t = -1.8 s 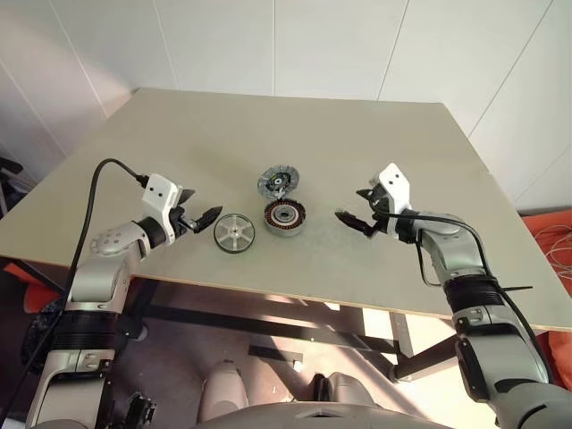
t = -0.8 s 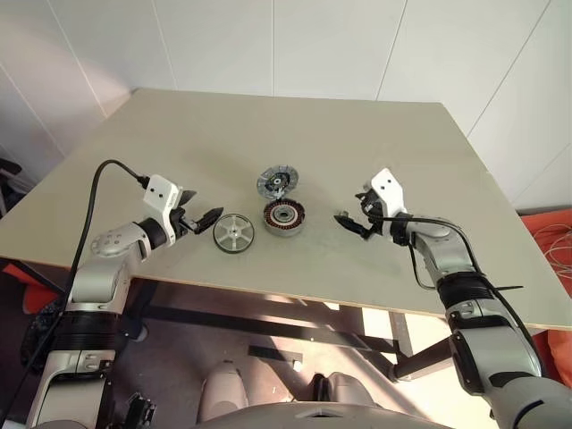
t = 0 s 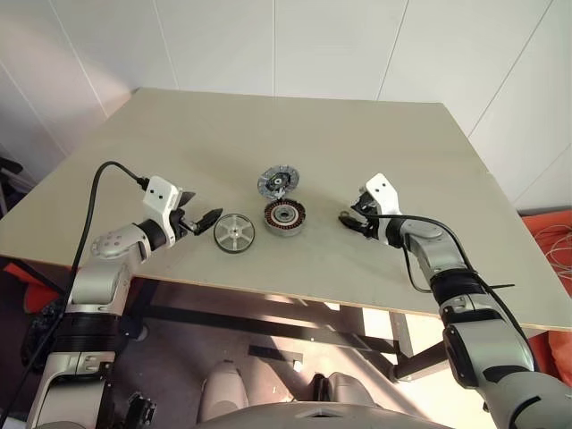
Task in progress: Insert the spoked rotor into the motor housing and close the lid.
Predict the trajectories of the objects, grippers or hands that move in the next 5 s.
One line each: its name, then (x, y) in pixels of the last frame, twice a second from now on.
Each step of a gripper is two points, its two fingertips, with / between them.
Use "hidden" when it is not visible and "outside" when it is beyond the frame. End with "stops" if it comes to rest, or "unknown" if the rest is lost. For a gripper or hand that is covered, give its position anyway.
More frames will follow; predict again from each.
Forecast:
small metal gear: (344, 215) (344, 215) (324, 213) (296, 212) (284, 214) stops
left gripper: (223, 209)/(196, 192) (223, 209)/(196, 193) (225, 216)/(199, 201) (227, 221)/(202, 207) (227, 220)/(201, 207) (226, 220)/(200, 206) (224, 219)/(198, 206) stops
right gripper: (339, 217)/(350, 207) (337, 217)/(343, 212) (319, 213)/(323, 208) (291, 210)/(296, 205) (280, 213)/(284, 208) (280, 215)/(285, 210) (279, 215)/(284, 211) (278, 215)/(283, 210) (274, 214)/(284, 203) (276, 214)/(284, 204) (282, 212)/(286, 207)

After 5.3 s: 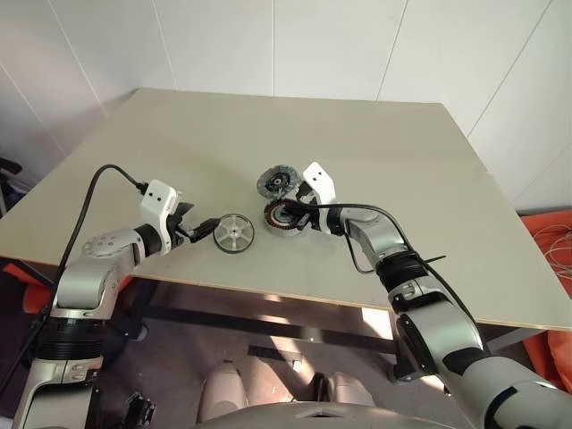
spoked rotor: (234, 233) (234, 233) (234, 233) (234, 233) (234, 233) (236, 232) (238, 231) (243, 231) (247, 232) (257, 225) (271, 212)
left gripper: (221, 219)/(194, 205) (221, 219)/(194, 205) (221, 219)/(193, 205) (220, 220)/(193, 207) (217, 225)/(190, 219) (227, 224)/(205, 225) (237, 218)/(223, 227) (239, 224)/(232, 231) (238, 225)/(233, 231) (243, 220)/(239, 226) (256, 209)/(252, 216)
right gripper: (283, 208)/(287, 204) (281, 204)/(285, 200) (280, 209)/(285, 205) (281, 202)/(286, 199) (287, 204)/(292, 200) (289, 203)/(293, 200) (289, 202)/(294, 199) (290, 200)/(294, 198) (292, 200)/(296, 197) (297, 198)/(301, 196) (314, 199)/(319, 196)

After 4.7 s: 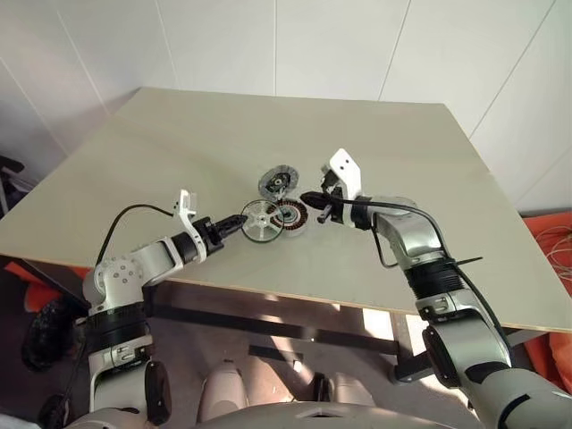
spoked rotor: (262, 221) (277, 206) (281, 202) (286, 201) (289, 205) (289, 213) stops
left gripper: (248, 216)/(243, 223) (262, 205)/(258, 212) (266, 200)/(263, 208) (272, 198)/(268, 206) (276, 202)/(272, 209) (275, 199)/(270, 211) (263, 194)/(253, 206) (247, 181)/(235, 191) (241, 175)/(228, 184) (244, 177)/(231, 185) (247, 177)/(232, 186)
right gripper: (299, 198)/(304, 195) (324, 200)/(329, 198) (327, 202)/(332, 199) (326, 204)/(331, 200) (327, 205)/(332, 202) (328, 199)/(333, 197) (325, 198)/(329, 195) (303, 199)/(307, 196) (289, 207)/(293, 203) (299, 207)/(303, 203) (309, 208)/(317, 197)

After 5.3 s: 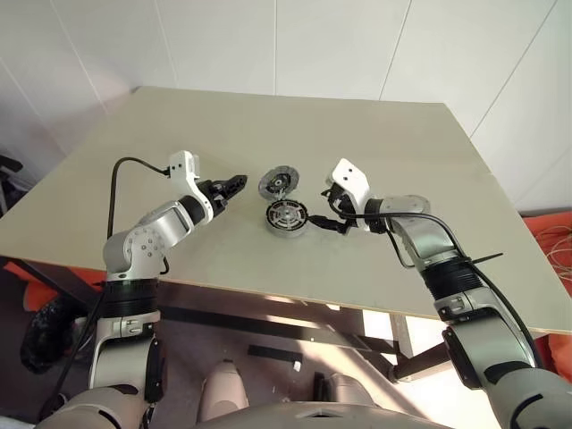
spoked rotor: (287, 215) (287, 215) (286, 215) (284, 215) (281, 215) (278, 215) (278, 215) (278, 215) (279, 215) (286, 213) (298, 209)
round motor housing: (287, 219) (287, 219) (286, 219) (284, 219) (281, 219) (278, 219) (278, 219) (278, 218) (279, 218) (286, 216) (298, 212)
grey motor lid: (279, 182) (279, 182) (276, 183) (272, 183) (268, 184) (266, 184) (267, 185) (269, 186) (270, 187) (281, 186) (295, 183)
left gripper: (247, 177)/(232, 186) (246, 177)/(232, 186) (250, 183)/(240, 191) (255, 191)/(250, 198) (257, 195)/(254, 201) (256, 194)/(252, 201) (255, 195)/(251, 202) (254, 198)/(251, 204) (254, 200)/(251, 206) (255, 203)/(252, 209) (256, 207)/(252, 213)
right gripper: (307, 218)/(321, 194) (304, 231)/(296, 197) (307, 247)/(293, 211) (314, 253)/(295, 216) (307, 245)/(290, 214) (302, 245)/(287, 216) (298, 244)/(285, 216) (297, 240)/(285, 215) (296, 237)/(285, 215) (302, 233)/(292, 213) (311, 228)/(303, 211)

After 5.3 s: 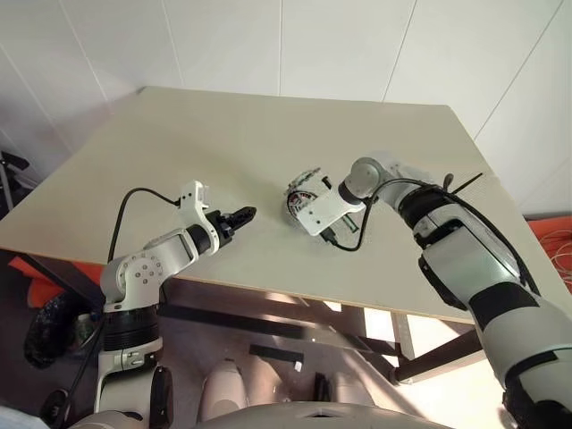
spoked rotor: (305, 206) (313, 206) (321, 218) (306, 223) (296, 222) stops
round motor housing: (305, 210) (312, 209) (320, 222) (306, 226) (296, 226) (293, 224) stops
grey motor lid: (303, 181) (318, 176) (331, 191) (328, 200) (323, 202) (318, 201) (312, 199) (310, 198) (318, 198) (317, 198) (312, 198)
left gripper: (256, 209)/(253, 215) (262, 213)/(258, 220) (263, 218)/(260, 225) (260, 220)/(257, 227) (256, 220)/(252, 227) (254, 220)/(251, 227) (253, 220)/(249, 228) (253, 212)/(248, 220) (245, 198)/(227, 198) (247, 197)/(226, 189) (251, 200)/(230, 193)
right gripper: (317, 225)/(309, 210) (316, 223)/(306, 208) (310, 228)/(306, 212) (288, 226)/(296, 216) (275, 222)/(289, 217) (271, 218)/(286, 215) (267, 213)/(283, 214) (206, 151)/(226, 161) (309, 150)/(324, 156) (329, 199)/(337, 188) (319, 192)/(325, 185)

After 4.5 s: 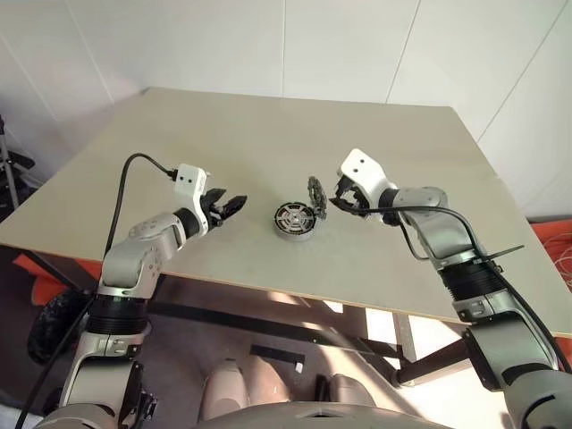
grey motor lid: (317, 198) (312, 198) (304, 199) (296, 206) (291, 214) stops
left gripper: (247, 197)/(226, 189) (251, 200)/(230, 193) (249, 201)/(229, 195) (242, 200)/(222, 194) (235, 196)/(214, 190) stops
right gripper: (329, 199)/(337, 188) (319, 192)/(325, 185) (301, 191)/(307, 186) (293, 200)/(298, 197) (295, 206)/(300, 202) (294, 204)/(300, 201) (286, 201)/(294, 195) (277, 216)/(296, 198) (275, 220)/(296, 200) stops

